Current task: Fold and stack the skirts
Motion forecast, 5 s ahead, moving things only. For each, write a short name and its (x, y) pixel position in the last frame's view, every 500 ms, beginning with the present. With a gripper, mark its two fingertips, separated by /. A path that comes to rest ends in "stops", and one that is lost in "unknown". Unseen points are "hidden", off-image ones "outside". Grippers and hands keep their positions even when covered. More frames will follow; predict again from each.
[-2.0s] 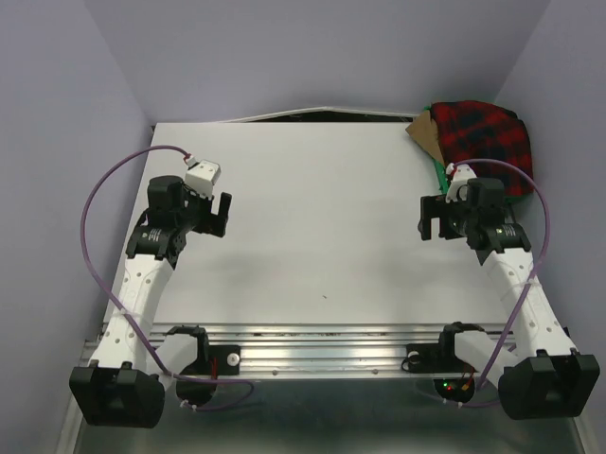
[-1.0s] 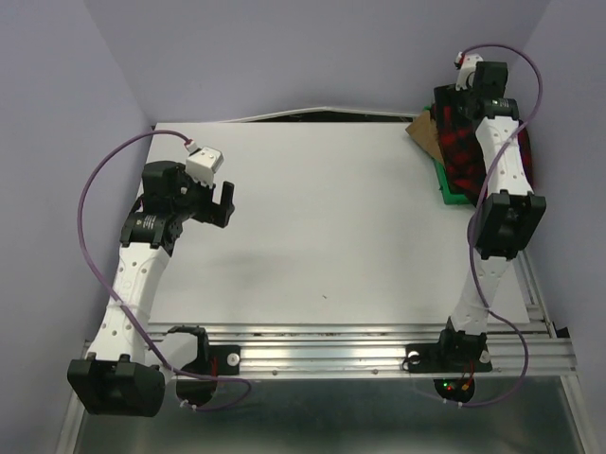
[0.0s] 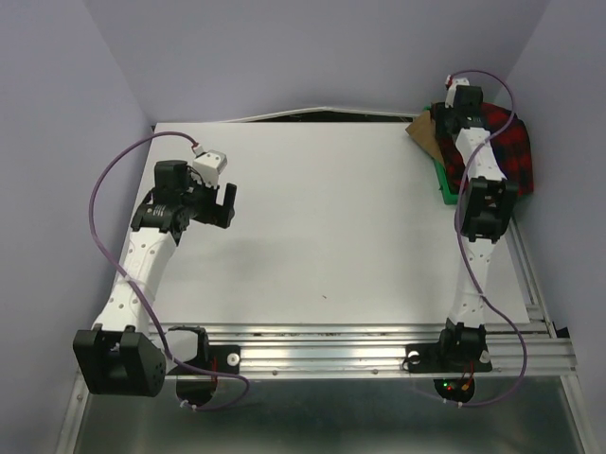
red plaid skirt: (485, 149) (487, 148) (470, 113) (401, 152) (326, 209) (332, 218) (336, 217) (335, 215) (330, 224) (331, 222) (331, 210)
robot's left gripper: (205, 202)/(234, 213) (204, 203)/(233, 213) (197, 201)/(228, 209) (182, 187)/(214, 192) (204, 195)/(230, 210) (249, 193)/(266, 212) (287, 193)/(301, 211) (274, 207)/(274, 207) (251, 229)/(269, 251) (282, 200)/(294, 227) (298, 188)/(294, 215)
robot's right gripper: (444, 130)/(459, 129) (463, 118)/(463, 118) (515, 18)/(515, 18) (385, 57)/(385, 57) (366, 178)/(366, 178) (378, 221)/(378, 221) (386, 214)/(386, 214) (385, 212)/(385, 212) (382, 216)/(382, 216) (382, 210)/(382, 210) (367, 171)/(370, 170)

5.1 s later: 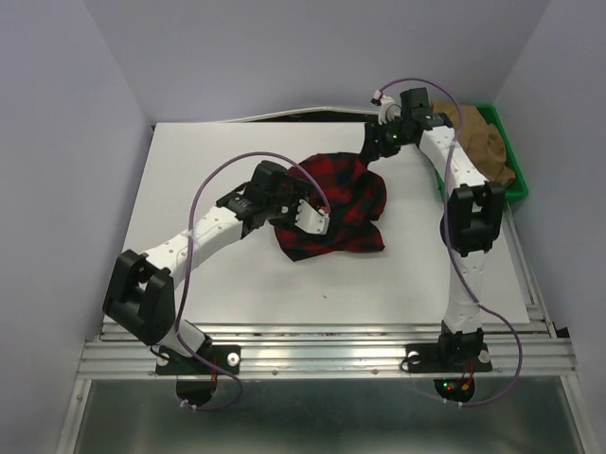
red plaid skirt: (331, 206) (328, 206) (323, 202) (311, 185) (305, 184) (304, 184) (304, 183) (291, 160) (291, 164) (303, 174) (308, 159)
robot's left gripper: (303, 186)/(297, 213) (320, 188)/(316, 198) (313, 185)/(313, 185) (289, 123)/(289, 123) (282, 130)/(282, 130) (279, 127)/(279, 127) (275, 125)/(275, 125) (227, 115)/(227, 115) (220, 114)/(220, 114) (226, 139)/(226, 139) (236, 123)/(236, 123)
robot's right gripper: (358, 159)/(369, 156) (390, 161)/(414, 153) (386, 205)/(406, 199) (383, 213)/(399, 204) (359, 216)/(369, 212) (341, 208)/(348, 212) (331, 209)/(333, 212) (367, 158)/(367, 158) (402, 91)/(402, 91) (418, 99)/(418, 99) (399, 96)/(399, 96)

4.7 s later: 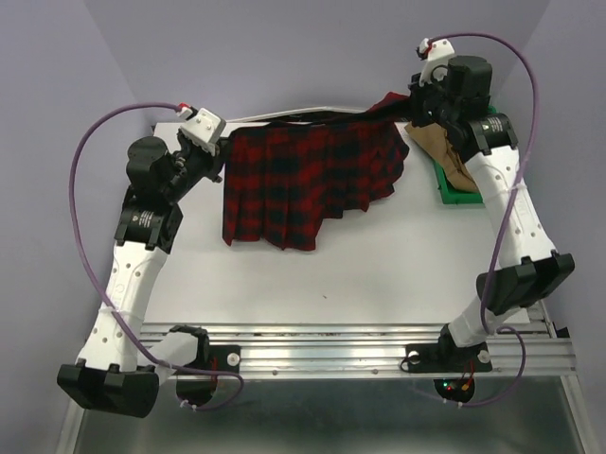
red plaid skirt: (307, 173) (309, 149) (311, 78) (302, 151) (295, 204) (295, 204) (295, 205) (295, 205) (295, 205) (292, 208) (292, 209)
robot's left gripper: (230, 140)/(230, 140) (235, 93)/(235, 93) (224, 76)/(224, 76) (242, 217)/(242, 217) (227, 243)/(230, 262) (226, 216)/(235, 233) (267, 219)/(276, 237) (281, 241)/(287, 260) (278, 253)/(280, 257) (265, 264)/(265, 264) (265, 246)/(273, 271)
robot's right gripper: (413, 102)/(413, 102) (396, 73)/(396, 73) (397, 63)/(397, 63) (380, 214)/(380, 214) (394, 254)/(406, 228) (377, 215)/(387, 208) (371, 234)/(380, 231) (366, 241)/(376, 241) (371, 240)/(381, 241) (373, 239)/(383, 240) (377, 225)/(391, 222)

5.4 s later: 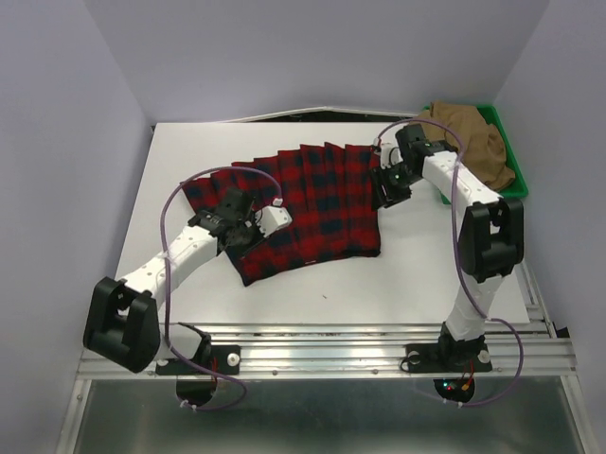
red plaid skirt: (292, 209) (292, 209) (293, 196) (294, 194) (294, 194) (298, 194) (301, 195) (301, 194) (301, 195) (294, 202) (279, 214)
robot's left gripper: (248, 242)/(252, 249) (233, 272)/(235, 277) (284, 272)/(284, 281) (260, 212)/(266, 225) (223, 227)/(230, 233) (235, 253)/(240, 260) (232, 229)/(243, 253) (209, 240)/(219, 266) (211, 237)/(216, 259) (203, 232)/(203, 232) (180, 206)/(180, 206)
robot's right gripper: (371, 211)/(382, 208) (366, 244)/(374, 242) (361, 196)/(371, 191) (345, 186)/(354, 179) (311, 270)/(314, 265) (340, 259)/(343, 254) (347, 259)/(359, 233) (320, 276)/(327, 257) (323, 263)/(323, 262) (305, 273)/(305, 272) (283, 285)/(283, 284)

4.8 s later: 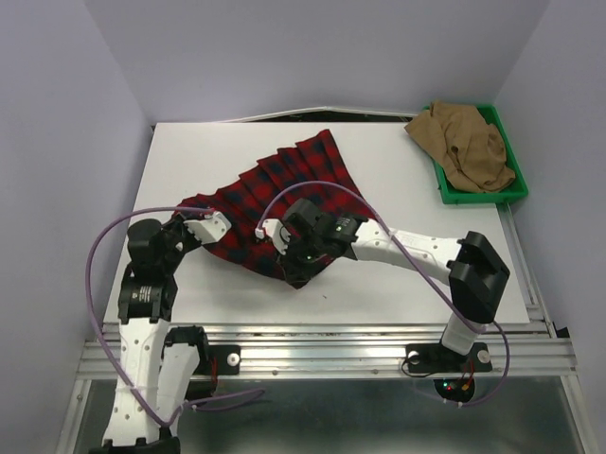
red plaid skirt: (282, 210) (279, 217) (289, 213) (297, 214) (297, 214) (297, 214) (303, 212) (307, 219) stops
robot's left gripper: (185, 217)/(185, 217) (189, 164)/(189, 164) (262, 130)/(262, 130) (280, 139)/(297, 158) (251, 167)/(273, 183) (259, 228)/(268, 234) (242, 173)/(256, 182) (287, 179)/(306, 202) (308, 248)/(323, 267) (312, 261)/(316, 265) (308, 258)/(322, 273)
robot's right gripper: (286, 281)/(286, 280) (298, 254)/(299, 253) (340, 235)/(341, 235) (357, 241)/(360, 242) (360, 203)/(371, 204) (361, 216)/(368, 217) (343, 261)/(343, 261) (342, 253)/(353, 262) (337, 262)/(343, 269) (331, 262)/(334, 265) (331, 262)/(332, 263)

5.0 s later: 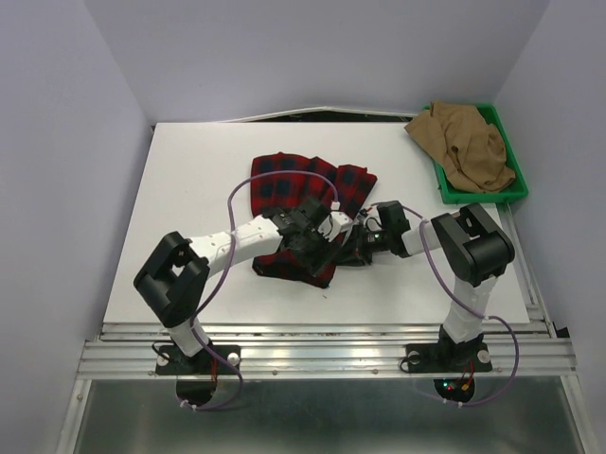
robot's left gripper: (308, 258)/(322, 273) (305, 257)/(314, 268) (314, 265)/(314, 265) (326, 260)/(326, 260) (330, 270)/(330, 270) (328, 269)/(339, 280) (328, 269)/(339, 281) (328, 269)/(339, 281) (329, 268)/(341, 281) (318, 224)/(337, 246) (286, 236)/(297, 241)
robot's right gripper: (331, 262)/(332, 263) (330, 260)/(331, 261) (330, 260)/(330, 261) (330, 260)/(330, 261) (346, 249)/(349, 252) (362, 198)/(369, 205) (364, 204)/(370, 210) (366, 186)/(366, 186) (369, 187)/(369, 187) (358, 180)/(373, 190) (342, 169)/(355, 179)

